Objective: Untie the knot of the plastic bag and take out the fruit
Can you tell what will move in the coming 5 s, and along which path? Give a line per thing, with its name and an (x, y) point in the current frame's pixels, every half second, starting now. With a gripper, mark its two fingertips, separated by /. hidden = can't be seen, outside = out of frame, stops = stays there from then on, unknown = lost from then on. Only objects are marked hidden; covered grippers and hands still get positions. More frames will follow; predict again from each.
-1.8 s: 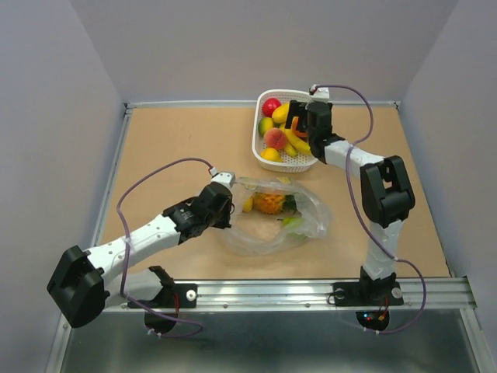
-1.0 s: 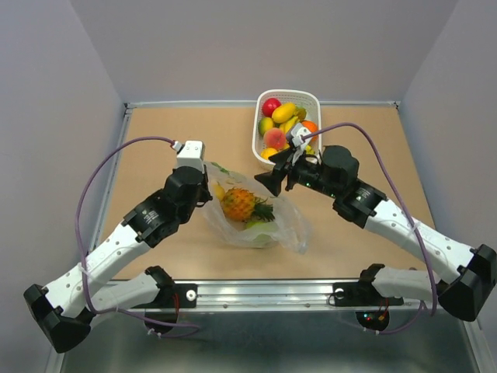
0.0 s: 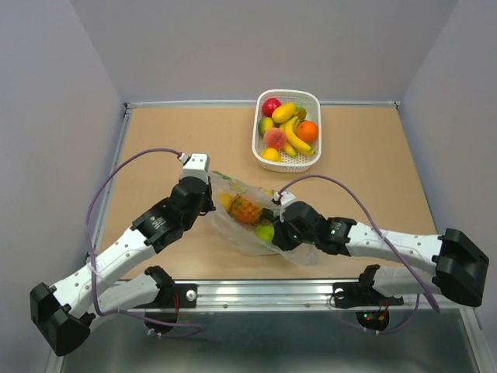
pineapple: (250, 211) (248, 206) (247, 202) stops
green pear: (266, 232) (261, 229) (259, 224) (260, 219) (253, 214) (252, 194) (276, 150) (293, 152) (292, 155) stops
robot's left gripper: (210, 190)/(210, 190) (218, 205)/(218, 205) (215, 208)/(215, 208) (215, 209)/(215, 209) (215, 210)/(215, 210) (215, 211)/(215, 211) (215, 211)/(215, 211) (215, 211)/(215, 211) (215, 210)/(215, 210) stops
robot's right gripper: (272, 241)/(275, 239) (266, 253)/(277, 247) (252, 247)/(270, 235) (252, 228)/(274, 219) (252, 227)/(267, 220) (249, 217)/(261, 204) (268, 156)/(287, 150) (290, 153)/(307, 150) (282, 149)/(306, 142) (253, 187)/(268, 171) (255, 221)/(264, 207)

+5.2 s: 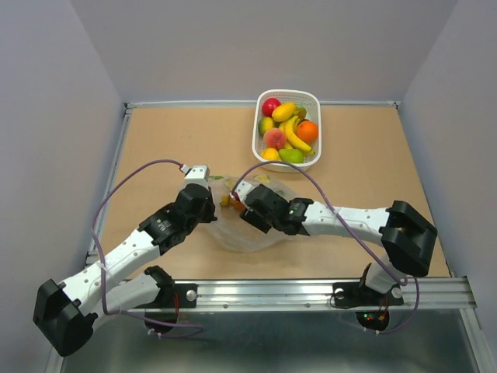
pineapple: (250, 197) (252, 193) (252, 190) (247, 192) (240, 202) (240, 194) (246, 174) (256, 154) (274, 135) (282, 122) (284, 120)
robot's left gripper: (213, 206)/(213, 206) (213, 205)/(213, 205) (213, 204)/(213, 204) (212, 204)/(212, 204) (210, 203)/(210, 203) (206, 199)/(206, 199) (209, 197)/(209, 197) stops
robot's right gripper: (260, 218)/(270, 201) (262, 205)/(271, 186) (264, 194)/(268, 186) (265, 194)/(265, 194) (258, 208)/(258, 208) (255, 202)/(255, 202) (258, 171)/(258, 171) (280, 139)/(280, 139) (299, 120)/(299, 120) (298, 127)/(299, 126) (292, 111)/(316, 106)

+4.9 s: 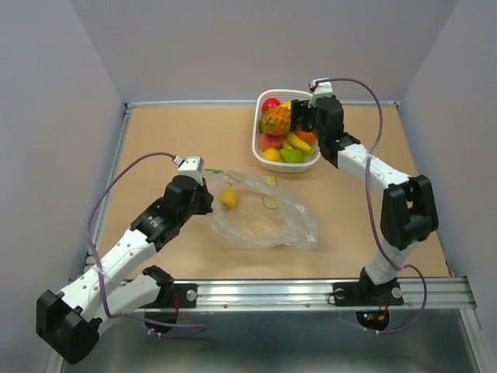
clear plastic bag: (260, 211) (259, 211) (265, 223) (267, 232) (268, 234) (268, 230) (269, 225) stops
yellow lemon: (228, 199) (228, 199) (249, 217) hidden hidden hidden hidden hidden (259, 204) hidden (284, 153)
robot's left gripper: (211, 196)/(211, 196) (210, 194)/(210, 194) (227, 199)/(227, 199) (225, 216)/(225, 216) (228, 219)/(228, 219) (227, 217)/(227, 217) (227, 218)/(227, 218) (228, 218)/(228, 218) (222, 214)/(222, 214) stops
robot's right gripper: (292, 115)/(315, 111) (251, 160)/(270, 142) (250, 219)/(262, 202) (246, 228)/(255, 215) (243, 235)/(252, 218) (247, 238)/(259, 223) (262, 226)/(281, 213) (258, 215)/(273, 207) (252, 215)/(264, 201) (274, 152)/(291, 144) (281, 149)/(296, 147)

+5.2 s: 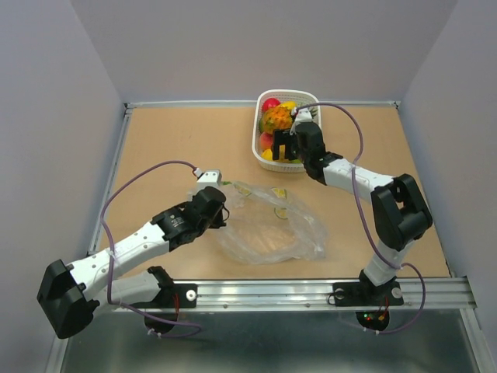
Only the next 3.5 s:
clear plastic bag: (267, 223) (261, 220) (205, 182) (178, 174) (172, 175) stops
robot's left gripper: (221, 214)/(221, 214) (211, 204)/(211, 204) (162, 173)/(162, 173) (140, 178)/(165, 170) (116, 188)/(142, 177) (119, 197)/(143, 187) (110, 199)/(134, 186) (104, 198)/(129, 184)
robot's right gripper: (272, 147)/(295, 143) (287, 129)/(313, 125) (329, 140)/(358, 138) (345, 153)/(375, 153) (378, 161)/(410, 164) (394, 180)/(425, 185) (378, 184)/(409, 187) (378, 184)/(409, 187)

